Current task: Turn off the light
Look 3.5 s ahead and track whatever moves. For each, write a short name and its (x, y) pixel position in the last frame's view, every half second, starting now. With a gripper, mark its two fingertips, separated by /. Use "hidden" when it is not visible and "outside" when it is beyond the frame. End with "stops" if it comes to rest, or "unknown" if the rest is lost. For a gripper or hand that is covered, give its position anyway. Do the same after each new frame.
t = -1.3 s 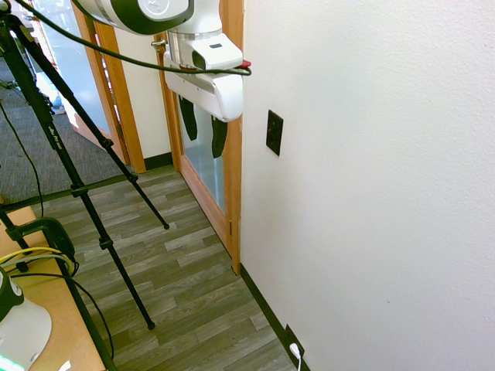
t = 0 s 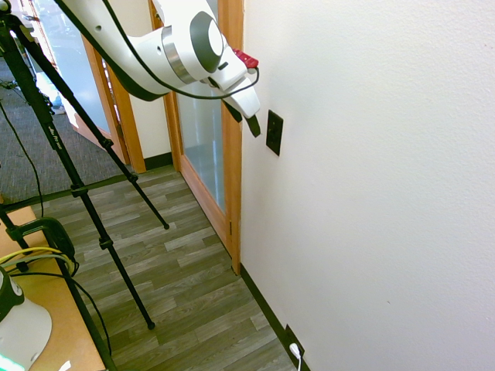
gripper: (257, 132)/(241, 119) (257, 138)/(245, 127) (264, 135)/(257, 128) (272, 130)/(269, 127) (272, 124)/(272, 124) (272, 127)/(272, 127) (272, 127)/(272, 127) (266, 117)/(266, 117)

